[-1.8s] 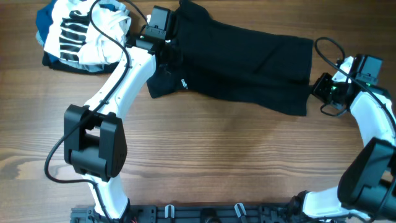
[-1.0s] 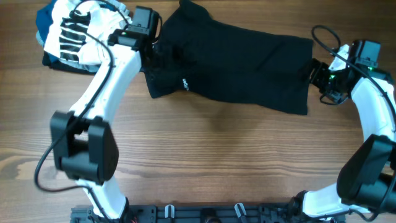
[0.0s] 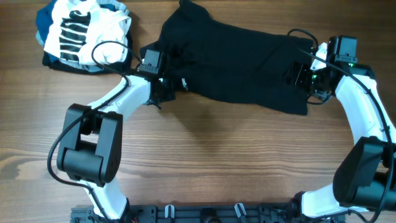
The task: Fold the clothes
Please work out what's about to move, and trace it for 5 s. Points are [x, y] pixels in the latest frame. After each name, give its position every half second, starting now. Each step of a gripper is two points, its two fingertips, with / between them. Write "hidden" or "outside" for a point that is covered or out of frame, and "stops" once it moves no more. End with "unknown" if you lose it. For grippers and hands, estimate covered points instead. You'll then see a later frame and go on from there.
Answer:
black shirt: [230, 66] [230, 66] [230, 66] [226, 70] [216, 81] [208, 90] stops
robot's left gripper: [156, 96]/[171, 94] [147, 91]/[162, 89] [151, 90]/[162, 88] [154, 97]/[154, 97] [141, 141]/[141, 141] [132, 142]/[148, 139] [142, 61]/[168, 53] [142, 37]/[163, 28] [139, 46]/[156, 39] [148, 36]/[148, 36] [156, 34]/[156, 34]
robot's right gripper: [283, 76]/[308, 87] [283, 75]/[308, 86] [283, 75]/[308, 86] [283, 78]/[308, 90] [285, 93]/[307, 104] [290, 89]/[317, 102] [300, 27]/[333, 33] [269, 29]/[297, 31] [270, 29]/[298, 31] [272, 18]/[298, 20] [260, 35]/[280, 37]

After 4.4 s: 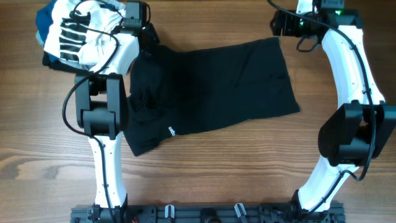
black shirt: [206, 92] [206, 92] [206, 93] [206, 93] [205, 97] [203, 102] [201, 107] [214, 107] [226, 105] [213, 107] [209, 107]
robot's left gripper: [149, 39]/[149, 39] [159, 33]/[159, 33] [145, 39]/[146, 39] [135, 42]/[135, 42] [133, 76]/[133, 76] [123, 114]/[152, 109] [115, 72]/[147, 63] [100, 69]/[133, 57] [100, 68]/[133, 56] [102, 68]/[135, 56] [122, 91]/[152, 81]
robot's right gripper: [272, 22]/[298, 24] [259, 35]/[279, 37] [267, 37]/[277, 38] [283, 42]/[283, 42] [287, 67]/[287, 67] [277, 76]/[303, 84] [274, 88]/[298, 94] [287, 91]/[287, 91] [309, 86]/[310, 87] [237, 84]/[242, 85] [245, 61]/[269, 69]

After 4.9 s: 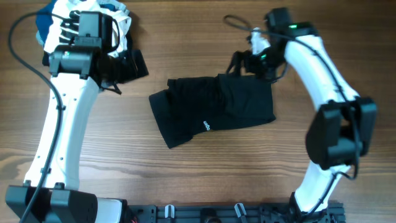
black shirt: [210, 107] [208, 109] [206, 110] [195, 109] [191, 101] [203, 104] [203, 106] [203, 105] [205, 94] [205, 90] [189, 96]
robot's left gripper: [113, 80]/[145, 69] [150, 116]/[173, 110] [171, 113]/[178, 112] [152, 108]/[152, 108] [171, 89]/[172, 89] [205, 101]/[223, 105] [204, 85]/[233, 91] [210, 105]/[238, 117] [213, 92]/[239, 102] [219, 87]/[237, 96] [211, 94]/[212, 95]
robot's right gripper: [231, 71]/[255, 77] [255, 57]/[278, 63] [258, 61]/[277, 65] [241, 90]/[241, 90] [232, 98]/[232, 98] [298, 30]/[306, 32] [298, 42]/[313, 49] [315, 44]/[335, 56] stops

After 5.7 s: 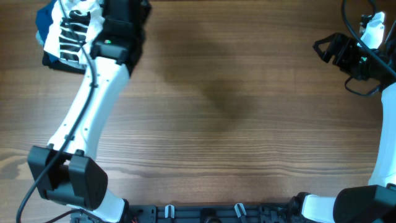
black shirt: [125, 30] [70, 16] [72, 18] [81, 23] [91, 28] stops
robot's left gripper: outside outside [104, 15]/[121, 33] outside [70, 10]/[98, 3] [79, 10]/[107, 7] outside [69, 4]/outside [78, 27]/[111, 22] stops
robot's right gripper: [316, 45]/[337, 57] [316, 46]/[337, 58] [318, 43]/[338, 55] [318, 44]/[337, 56] [317, 43]/[336, 55] [309, 43]/[334, 54] [320, 29]/[354, 31] [313, 101]/[365, 85] [299, 103]/[349, 83] [267, 121]/[301, 110] [271, 119]/[305, 112]

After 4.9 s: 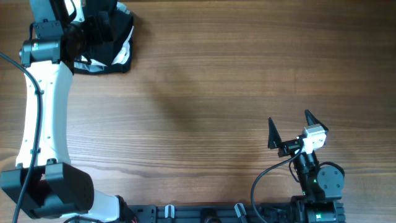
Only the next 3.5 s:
robot's left gripper: [78, 27]/[111, 22] [78, 27]/[111, 22] [88, 27]/[123, 25] [91, 92]/[125, 89] [98, 117]/[129, 115] stops

